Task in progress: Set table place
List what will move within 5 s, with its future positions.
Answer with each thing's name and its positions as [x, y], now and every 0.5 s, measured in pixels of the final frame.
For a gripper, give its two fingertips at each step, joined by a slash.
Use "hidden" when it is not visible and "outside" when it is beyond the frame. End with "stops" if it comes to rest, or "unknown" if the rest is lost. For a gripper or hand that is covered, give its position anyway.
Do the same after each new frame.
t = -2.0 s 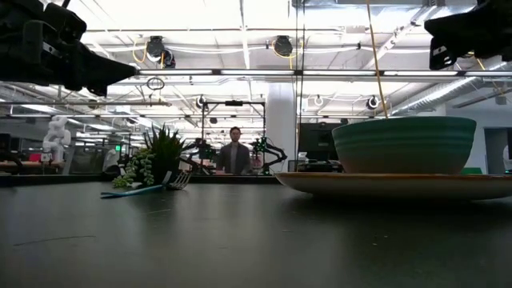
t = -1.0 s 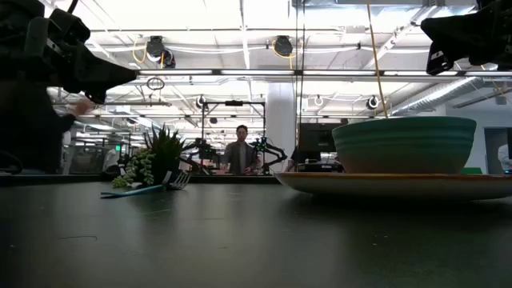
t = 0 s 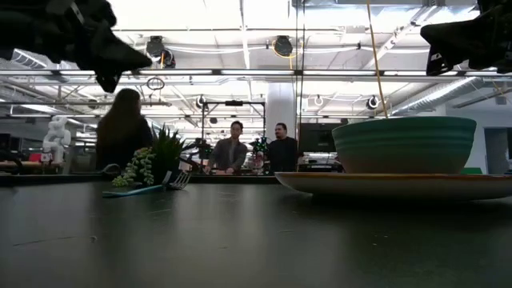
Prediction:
left gripper: [150, 64]/[152, 62] [164, 73]/[167, 71] [171, 90]/[174, 88] [166, 117]/[169, 116] [161, 144]/[164, 143] [164, 146]/[168, 146] [189, 130]/[194, 127] [175, 139]/[197, 137] [163, 147]/[199, 143] [172, 149]/[197, 143] [188, 145]/[197, 132]

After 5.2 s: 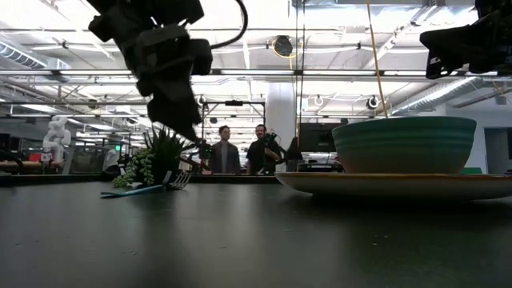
left gripper: [194, 142]/[199, 124] [183, 149]/[208, 131] [158, 111]/[186, 98] [158, 130]/[188, 128] [168, 150]/[197, 147] [167, 165]/[196, 163] [160, 175]/[187, 176] [152, 186]/[179, 188] [146, 191]/[172, 194] [142, 192]/[169, 194] [149, 192]/[169, 194]
right gripper: [419, 34]/[421, 39] [419, 33]/[421, 38] [419, 34]/[421, 39] [419, 35]/[421, 40] [420, 39]/[421, 43] [420, 41]/[422, 46] stops

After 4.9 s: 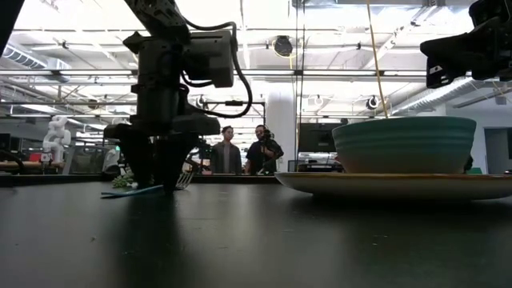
fork with teal handle: [150, 188] [158, 189] [167, 164] [188, 141] [206, 131] [224, 122] [259, 106] [278, 98] [297, 98] [308, 99] [297, 98]
left gripper: [145, 192]/[169, 194] [165, 191]/[170, 193] [170, 166]/[175, 167] [191, 143]/[196, 142] [212, 133]/[218, 130] [231, 124]/[237, 120] [264, 108]/[272, 103] [282, 99]/[290, 94] [300, 98]/[306, 93] [311, 99]/[317, 94] [301, 100]/[308, 96]

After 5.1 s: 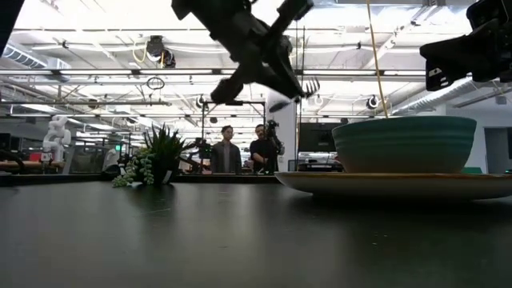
fork with teal handle: [294, 98] [307, 130] [305, 133] [304, 137] [302, 140] [304, 131] [310, 121] [320, 130] [321, 145] [316, 148] [309, 153]
left gripper: [298, 100]/[305, 96] [311, 133]/[318, 129] [308, 136]/[315, 132] [305, 139]/[312, 136] [303, 143]/[311, 140] [306, 134]/[313, 132] [310, 125]/[318, 122] [317, 132]/[325, 129] [321, 147]/[327, 145] [316, 152]/[323, 149] [309, 157]/[317, 154]

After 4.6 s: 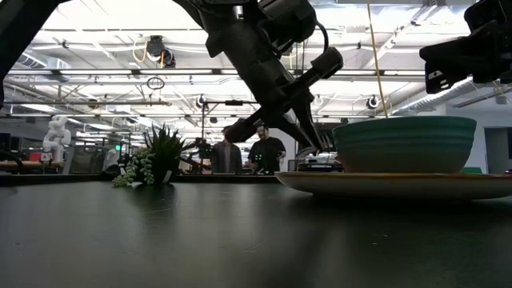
fork with teal handle: [315, 149] [308, 154] [315, 157] [319, 168] [319, 172] stops
left gripper: [315, 153]/[322, 150] [308, 158]/[315, 154] [315, 160]/[322, 156] [320, 171]/[328, 169] [320, 174]/[328, 173] [320, 174]/[327, 173] stops

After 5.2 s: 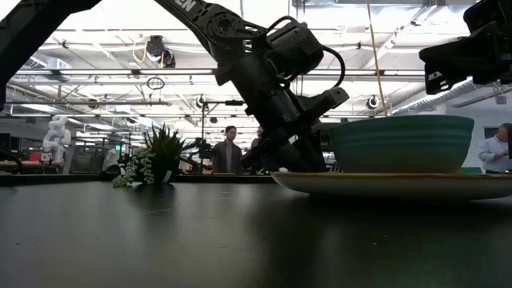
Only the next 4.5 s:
left gripper: [314, 176]/[326, 174] [310, 176]/[332, 173] [300, 173]/[325, 169] [289, 147]/[304, 141] [292, 114]/[300, 109] [291, 80]/[295, 77] [255, 43]/[259, 39] [220, 47]/[222, 43] [193, 15]/[195, 11] [149, 13]/[150, 8]
right gripper: [419, 52]/[421, 57] [419, 52]/[421, 57] [419, 52]/[421, 57] [419, 52]/[421, 57] [419, 53]/[420, 58] [418, 55]/[420, 60] [420, 55]/[422, 60] [442, 24]/[444, 29] [438, 6]/[440, 11] [423, 6]/[424, 11]

